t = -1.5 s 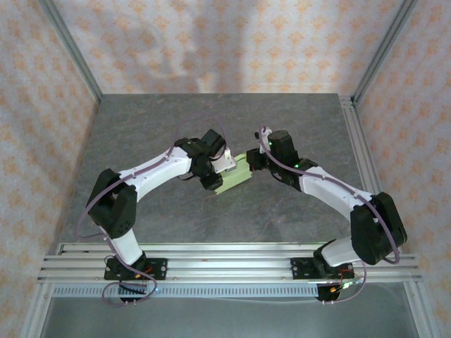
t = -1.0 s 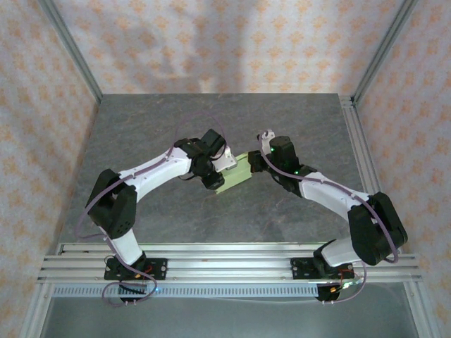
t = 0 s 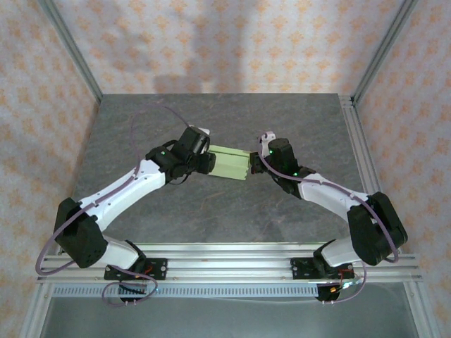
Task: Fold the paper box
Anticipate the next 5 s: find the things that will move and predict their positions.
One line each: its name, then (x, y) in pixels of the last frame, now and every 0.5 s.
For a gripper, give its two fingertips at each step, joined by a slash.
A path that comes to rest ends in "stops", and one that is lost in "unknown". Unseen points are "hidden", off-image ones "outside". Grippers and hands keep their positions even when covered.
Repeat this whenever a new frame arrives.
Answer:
light green paper box: (228, 163) (228, 164) (228, 165) (229, 165) (230, 165) (231, 165) (230, 166) (229, 168) (226, 169) (223, 171) (224, 167)
robot's left gripper: (197, 157)/(210, 160) (194, 152)/(202, 154) (198, 153)/(207, 155) (206, 158)/(208, 158) (209, 158)/(209, 158) (211, 157)/(211, 157) (211, 159)/(211, 159) (207, 158)/(216, 158) (199, 150)/(217, 151) (197, 150)/(217, 149) (198, 154)/(216, 152)

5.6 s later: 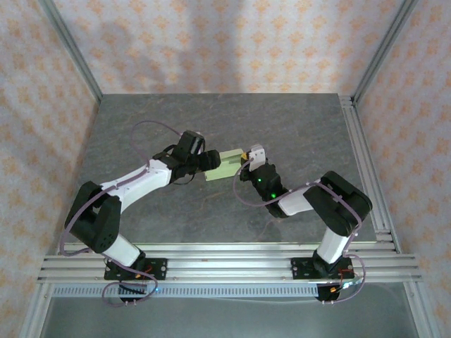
light green paper box: (224, 165) (225, 162) (225, 160) (224, 160) (225, 160) (225, 160) (229, 161) (229, 160) (229, 159) (228, 159) (222, 151)
robot's left gripper: (199, 163)/(216, 159) (205, 161)/(214, 159) (205, 161)/(213, 159) (204, 161)/(213, 159) (202, 157)/(218, 154) (204, 159)/(209, 158) (198, 157)/(216, 156) (216, 129)/(230, 143) (222, 146)/(230, 159) (223, 153)/(226, 159) (218, 147)/(221, 157)
robot's right gripper: (244, 154)/(245, 154) (243, 154)/(246, 154) (237, 150)/(257, 145) (238, 139)/(255, 138) (239, 145)/(249, 144) (240, 145)/(248, 144) (239, 143)/(256, 142) (263, 135)/(282, 138) (257, 152)/(276, 147) (257, 156)/(275, 149) (257, 156)/(276, 150)

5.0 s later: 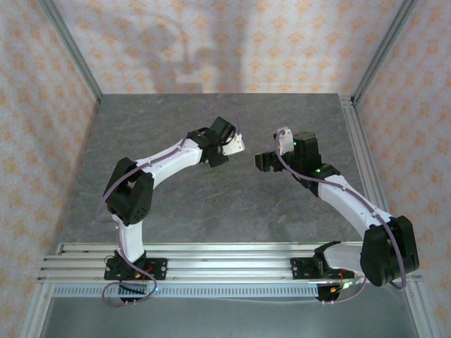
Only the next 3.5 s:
light green paper box: (222, 151) (223, 154) (223, 164) (220, 165) (214, 169) stops
robot's left gripper: (218, 147)/(221, 157) (215, 144)/(223, 161) (191, 137)/(213, 149) (167, 148)/(191, 149) (142, 158)/(166, 153) (131, 160)/(156, 156) (136, 160)/(160, 157) (137, 158)/(162, 156)
robot's right gripper: (257, 156)/(276, 150) (258, 154)/(276, 148) (251, 147)/(269, 146) (241, 153)/(251, 155) (235, 162)/(246, 163) (284, 146)/(307, 147) (305, 160)/(329, 165) (306, 155)/(330, 161)

